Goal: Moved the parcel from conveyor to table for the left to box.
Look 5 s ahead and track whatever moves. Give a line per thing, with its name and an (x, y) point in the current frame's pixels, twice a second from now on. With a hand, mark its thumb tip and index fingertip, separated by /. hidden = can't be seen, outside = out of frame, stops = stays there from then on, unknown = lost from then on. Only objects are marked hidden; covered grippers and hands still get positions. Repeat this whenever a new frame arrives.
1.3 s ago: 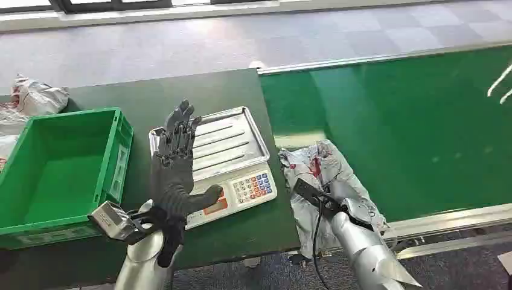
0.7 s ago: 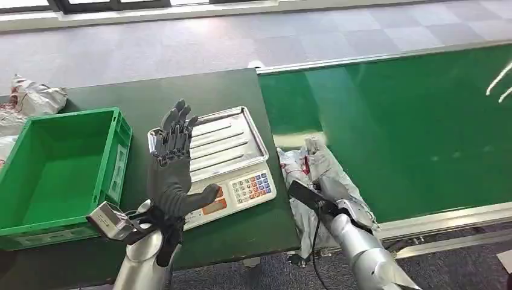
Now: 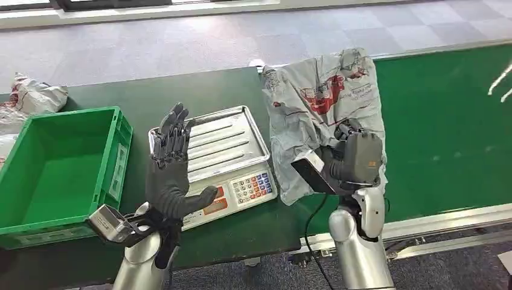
grey plastic parcel with red print: (324, 122) (284, 118) (243, 115) (212, 118) (216, 145) (219, 167) stops
left robot hand: (215, 190)/(192, 121) (216, 185)/(193, 117) (216, 181)/(194, 113) (217, 178)/(196, 110) (219, 180)/(199, 113) (223, 183)/(204, 115) (230, 185)/(212, 115) (241, 169)/(223, 106) (250, 163)/(251, 114) (250, 163)/(261, 130) (248, 158)/(255, 142)
right robot hand: (326, 147)/(340, 126) (286, 136)/(299, 110) (246, 125)/(259, 94) (215, 115)/(227, 81) (215, 112)/(230, 75) (253, 104)/(283, 58) (362, 83)/(434, 22) outside outside outside outside

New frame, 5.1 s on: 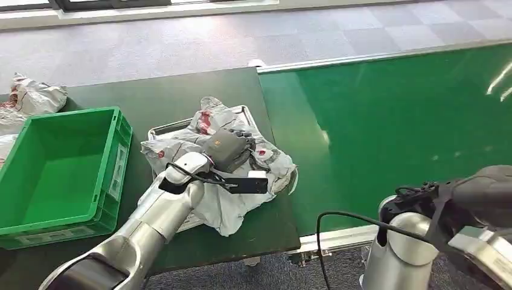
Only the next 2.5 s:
grey plastic parcel with red print: (219, 166) (181, 141) (143, 116) (104, 115) (81, 135) (80, 139)
left robot hand: (247, 157)/(254, 144) (194, 128)/(192, 116) (141, 100)/(131, 88) (90, 101)/(73, 90) (67, 134)/(47, 122) outside

